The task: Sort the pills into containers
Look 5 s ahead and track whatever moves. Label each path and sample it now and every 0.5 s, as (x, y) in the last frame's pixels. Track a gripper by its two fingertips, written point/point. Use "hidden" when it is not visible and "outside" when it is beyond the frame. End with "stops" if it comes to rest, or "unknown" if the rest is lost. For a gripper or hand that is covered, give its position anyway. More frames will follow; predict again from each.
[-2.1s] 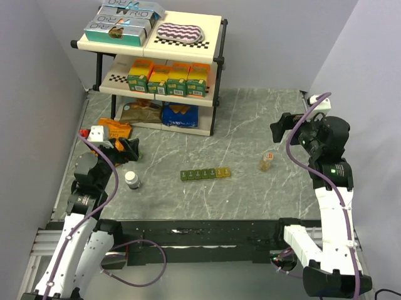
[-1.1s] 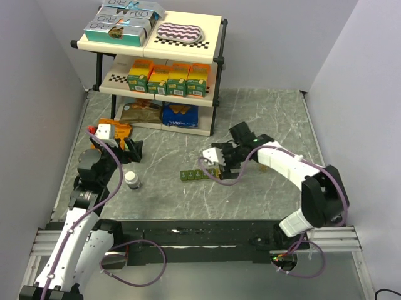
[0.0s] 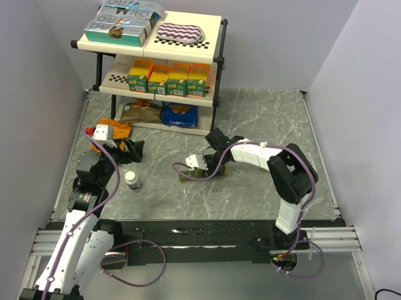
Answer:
robot's left gripper: (122, 139)/(143, 141) (155, 167)/(162, 158) (179, 175)/(186, 165) (190, 175)/(196, 167) (194, 173)/(196, 170) (191, 174)/(192, 171) (187, 180)/(188, 175) (188, 180)/(188, 175) (187, 181)/(186, 176) (186, 183)/(186, 178) (186, 178)/(187, 174)
robot's right gripper: (212, 177)/(209, 168) (209, 174)/(207, 164) (211, 176)/(209, 166) (212, 177)/(210, 166) (212, 178)/(211, 168) (214, 183)/(210, 161) (214, 181)/(209, 159) (207, 180)/(205, 172) (205, 175)/(205, 175) (207, 187)/(201, 167) (207, 192)/(201, 171)

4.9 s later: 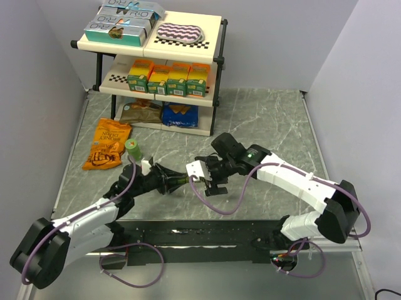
green and yellow weekly pill organizer: (199, 178) (200, 176) (199, 176) (199, 178) (201, 178) (204, 179) (207, 180) stops
robot's left gripper: (186, 180)/(186, 176) (186, 178)/(187, 175) (187, 175)/(188, 172) (176, 156)/(186, 157) (171, 164)/(178, 187) (193, 176)/(195, 200) (196, 175)/(200, 196) (198, 180)/(200, 190) (195, 183)/(197, 192) (196, 188)/(198, 193) (196, 188)/(199, 192)
robot's right gripper: (208, 193)/(202, 172) (204, 187)/(202, 173) (205, 184)/(204, 173) (209, 188)/(207, 178) (214, 193)/(211, 182) (214, 192)/(211, 181) (214, 189)/(212, 179) (215, 191)/(212, 181) (218, 189)/(213, 166) (218, 186)/(214, 172) (214, 183)/(213, 180)

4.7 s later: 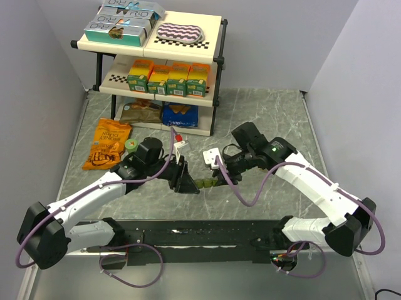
green and yellow weekly pill organizer: (209, 182) (207, 182) (206, 182) (204, 182) (202, 181) (202, 182) (201, 179) (202, 182) stops
robot's left gripper: (197, 187)/(199, 192) (195, 188)/(198, 191) (193, 188)/(196, 190) (193, 188)/(196, 189) (194, 191)/(196, 190) (195, 193)/(196, 194) (188, 189)/(191, 194) (192, 189)/(195, 194) (193, 189)/(196, 194) (188, 177)/(193, 190) (190, 175)/(194, 199)
robot's right gripper: (215, 185)/(213, 177) (213, 181)/(213, 180) (213, 181)/(212, 179) (211, 178)/(211, 178) (206, 167)/(206, 167) (204, 163)/(204, 163) (210, 181)/(206, 161) (212, 193)/(206, 176) (207, 185)/(204, 178) stops

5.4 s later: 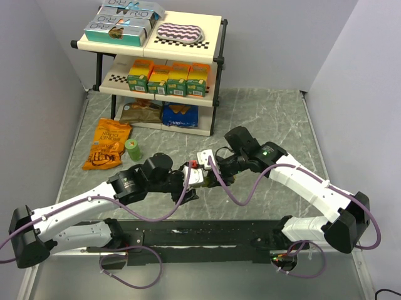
green and yellow weekly pill organizer: (203, 181) (203, 181) (203, 183) (203, 184) (203, 184) (204, 185) (204, 187) (201, 189) (204, 192) (206, 195) (201, 193)
robot's left gripper: (196, 182)/(198, 197) (195, 180)/(198, 195) (193, 175)/(197, 193) (195, 184)/(196, 190) (188, 185)/(189, 191) (189, 186)/(190, 193) (190, 188)/(190, 194) (188, 189)/(189, 196) (190, 189)/(191, 195) (197, 193)/(197, 200) (190, 191)/(191, 197)
robot's right gripper: (208, 186)/(206, 180) (207, 186)/(206, 180) (208, 188)/(206, 181) (209, 188)/(207, 181) (215, 189)/(209, 169) (213, 184)/(211, 178) (209, 183)/(209, 182) (207, 184)/(207, 184) (206, 181)/(206, 181) (203, 163)/(203, 163) (214, 181)/(209, 159)

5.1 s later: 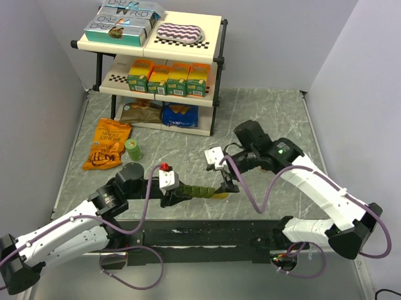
green and yellow weekly pill organizer: (199, 192) (200, 191) (202, 190) (199, 187) (199, 182) (195, 174) (191, 171) (188, 173) (185, 176) (185, 184) (187, 185)
robot's left gripper: (191, 190)/(192, 197) (195, 191)/(196, 197) (194, 189)/(195, 195) (193, 186)/(194, 193) (183, 170)/(189, 194) (185, 161)/(192, 184) (195, 159)/(201, 180) (199, 164)/(201, 170) (187, 168)/(189, 175) (193, 181)/(193, 188) (194, 181)/(194, 188)
robot's right gripper: (214, 192)/(207, 170) (204, 190)/(200, 180) (214, 202)/(208, 182) (212, 195)/(209, 189) (212, 193)/(210, 186) (205, 185)/(203, 179) (202, 183)/(200, 176) (202, 183)/(200, 177) (209, 192)/(203, 173) (204, 190)/(201, 182) (201, 189)/(198, 182)

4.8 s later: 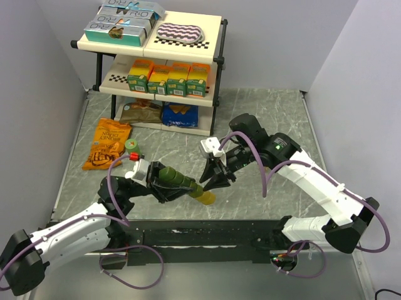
green and yellow weekly pill organizer: (187, 186) (187, 185) (187, 183) (185, 177) (186, 180) (184, 181) (183, 178) (185, 174) (185, 169) (183, 158) (190, 170)
robot's left gripper: (194, 181)/(194, 188) (194, 180)/(193, 187) (195, 182)/(194, 189) (193, 171)/(193, 177) (193, 173)/(194, 177) (189, 173)/(188, 180) (192, 174)/(192, 181) (198, 171)/(198, 178) (196, 167)/(196, 174) (195, 153)/(195, 159) (203, 166)/(203, 172)
robot's right gripper: (203, 190)/(199, 182) (200, 189)/(198, 184) (199, 187)/(198, 187) (196, 175)/(196, 175) (191, 155)/(191, 155) (200, 156)/(201, 151) (205, 180)/(201, 166) (200, 178)/(198, 172) (197, 172)/(197, 171) (192, 161)/(192, 161) (175, 134)/(175, 134)

